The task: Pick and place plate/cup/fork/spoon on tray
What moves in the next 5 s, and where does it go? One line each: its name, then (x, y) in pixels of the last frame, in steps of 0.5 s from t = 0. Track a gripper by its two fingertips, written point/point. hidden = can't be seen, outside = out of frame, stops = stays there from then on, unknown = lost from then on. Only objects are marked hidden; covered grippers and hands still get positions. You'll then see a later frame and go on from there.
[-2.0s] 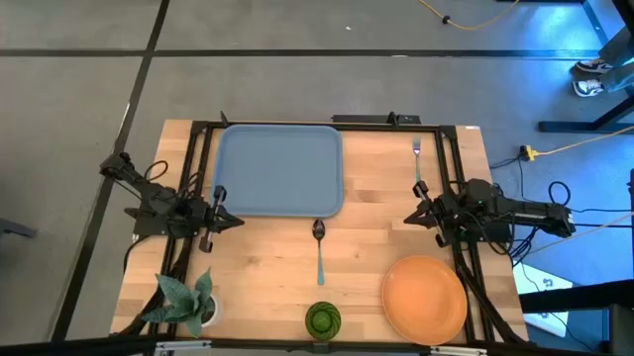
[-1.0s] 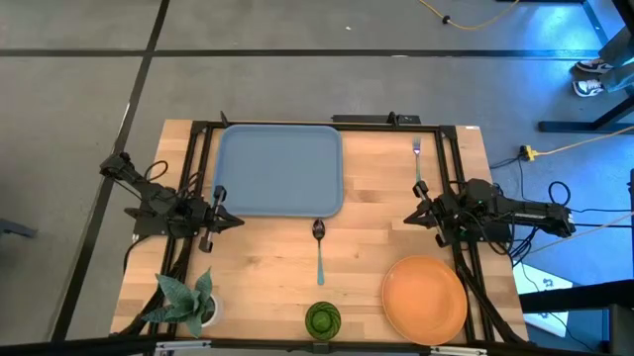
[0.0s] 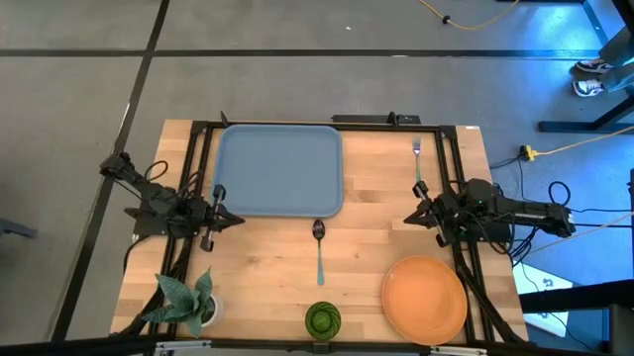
robot's left gripper: (244, 220)/(244, 220) (242, 193)/(242, 193) stops
robot's right gripper: (404, 221)/(404, 221) (419, 205)/(419, 204) (415, 175)/(415, 174) (412, 167)/(412, 167) (400, 167)/(402, 167) (411, 158)/(418, 158) (412, 152)/(419, 152) (414, 158)/(421, 157) (415, 157)/(421, 156) (413, 159)/(420, 158) (417, 167)/(423, 165)

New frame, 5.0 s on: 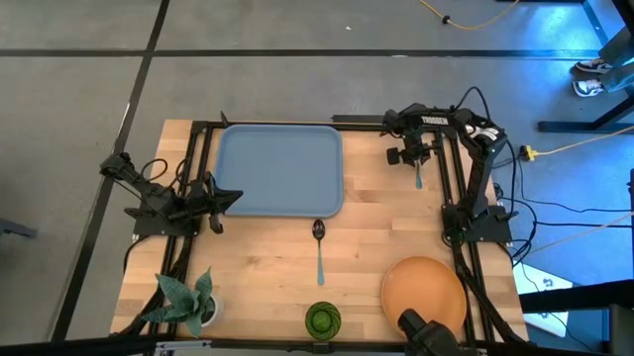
fork with teal handle: (417, 163) (416, 163) (414, 164) (405, 168) (381, 172) (342, 165) (332, 174) (331, 176) (334, 167) (336, 163) (335, 169)
robot's right gripper: (417, 167)/(423, 165) (417, 165)/(419, 165) (417, 166)/(418, 166) (406, 169)/(406, 169) (382, 171)/(382, 171) (337, 162)/(337, 162) (330, 172)/(330, 172) (331, 175)/(331, 175) (337, 164)/(337, 164) (339, 159)/(339, 159) (336, 165)/(336, 165)

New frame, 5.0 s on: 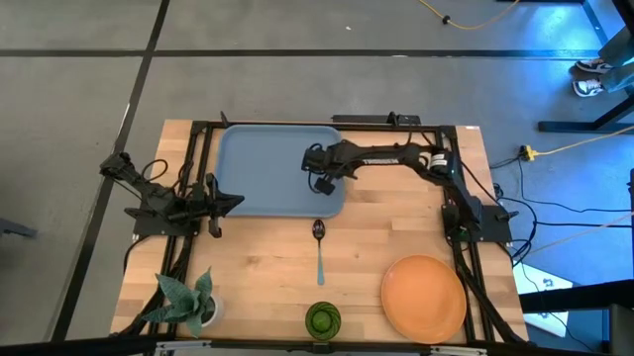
fork with teal handle: (335, 169) (330, 174) (328, 178) (327, 178) (324, 176) (322, 175) (321, 176) (320, 176) (317, 180) (314, 185) (311, 190)
robot's right gripper: (336, 165)/(336, 165) (333, 170)/(333, 170) (329, 173)/(329, 173) (327, 178)/(328, 175) (319, 173)/(320, 169) (335, 163)/(337, 160) (357, 166)/(357, 166) (353, 174)/(353, 174) (343, 193)/(343, 193) (336, 203)/(336, 203) (296, 188)/(296, 187)

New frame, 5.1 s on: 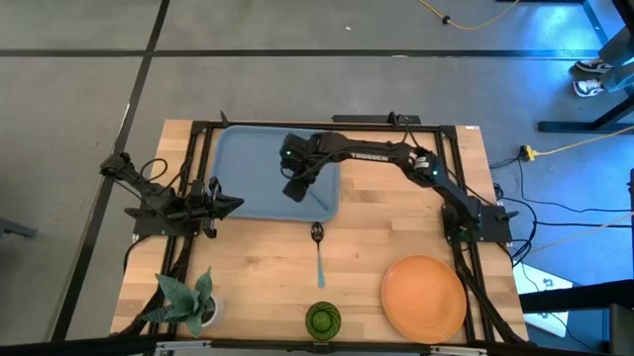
robot's left gripper: (243, 201)/(243, 201) (243, 197)/(243, 197) (242, 195)/(242, 195) (241, 188)/(241, 188) (238, 184)/(238, 184) (235, 181)/(235, 181) (235, 182)/(235, 182) (234, 180)/(234, 180) (231, 197)/(231, 197) stops
robot's right gripper: (293, 190)/(293, 190) (284, 180)/(284, 180) (288, 169)/(288, 169) (284, 178)/(284, 178) (287, 171)/(287, 171) (295, 161)/(295, 161) (309, 173)/(309, 173) (316, 185)/(316, 185) (319, 189)/(319, 189) (321, 195)/(321, 195) (318, 197)/(318, 197)

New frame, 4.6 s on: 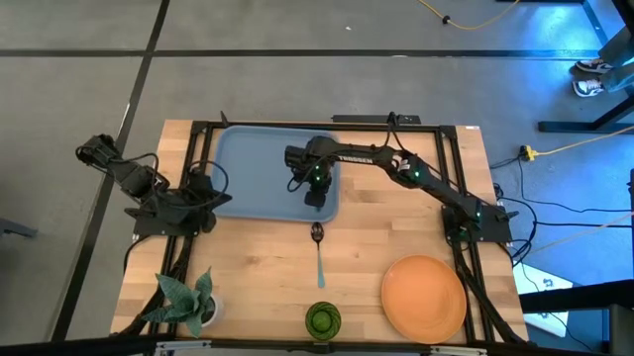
fork with teal handle: (315, 186) (313, 187) (311, 188) (305, 188) stops
robot's left gripper: (233, 198)/(233, 198) (233, 198)/(233, 198) (233, 198)/(233, 198) (233, 198)/(233, 198) (233, 198)/(233, 198) (233, 199)/(233, 199) (233, 199)/(233, 199) (232, 206)/(232, 206) (230, 211)/(231, 214) stops
robot's right gripper: (321, 196)/(321, 196) (316, 196)/(316, 196) (314, 196)/(314, 196) (304, 195)/(304, 195) (315, 181)/(315, 181) (331, 180)/(331, 180) (330, 192)/(330, 191) (334, 217)/(334, 217) (334, 221)/(334, 220) (336, 254)/(335, 253) (331, 263)/(330, 261)

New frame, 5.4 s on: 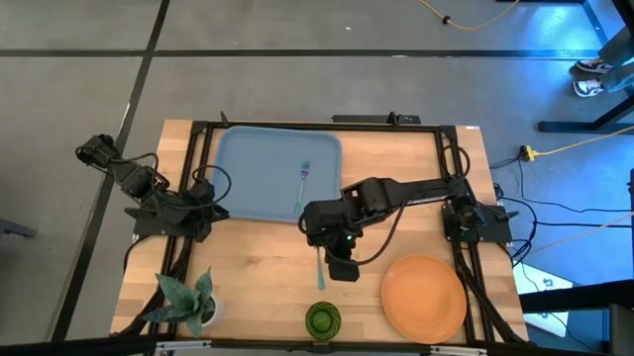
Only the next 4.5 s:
robot's right gripper: (327, 263)/(327, 263) (326, 262)/(325, 260) (322, 259)/(322, 258) (320, 256)/(320, 254) (320, 256)/(320, 254) (320, 267)/(320, 263) (329, 291)/(328, 287) (325, 300)/(324, 296) stops

